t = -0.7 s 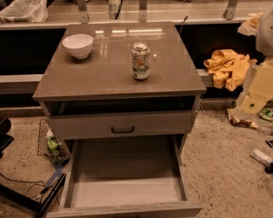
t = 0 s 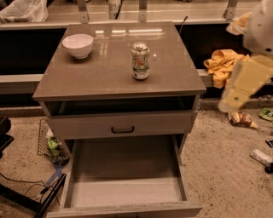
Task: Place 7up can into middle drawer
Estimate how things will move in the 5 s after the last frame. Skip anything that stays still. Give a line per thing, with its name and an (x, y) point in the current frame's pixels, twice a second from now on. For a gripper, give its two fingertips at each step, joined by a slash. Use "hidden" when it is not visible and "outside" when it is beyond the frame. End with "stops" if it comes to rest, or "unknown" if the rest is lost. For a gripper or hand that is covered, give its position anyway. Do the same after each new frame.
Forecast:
7up can: (140, 61) (140, 61) (140, 61) (140, 61) (140, 61) (140, 62) (137, 64) (135, 66) (135, 64) (141, 72) (158, 103)
robot gripper with yellow fingers: (223, 107)/(228, 29) (184, 83)/(194, 22) (144, 58)/(160, 14) (145, 56)/(160, 23) (144, 64)/(155, 35) (140, 70)/(148, 45) (133, 70)/(139, 51) (127, 69)/(132, 55) (126, 69)/(131, 53) (132, 79)/(136, 62) (149, 110)/(154, 93)

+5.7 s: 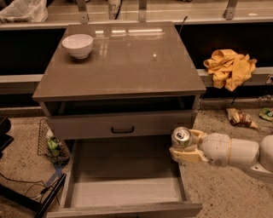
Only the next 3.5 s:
7up can: (180, 144) (162, 154) (143, 164) (129, 171) (125, 172) (121, 173) (119, 174) (120, 179)
robot gripper with yellow fingers: (171, 152)/(177, 134) (153, 162)/(158, 145) (136, 172)/(139, 155) (123, 180)/(125, 163) (120, 181)/(121, 164) (116, 182)/(117, 165) (114, 183)/(115, 166) (119, 191)/(118, 156)

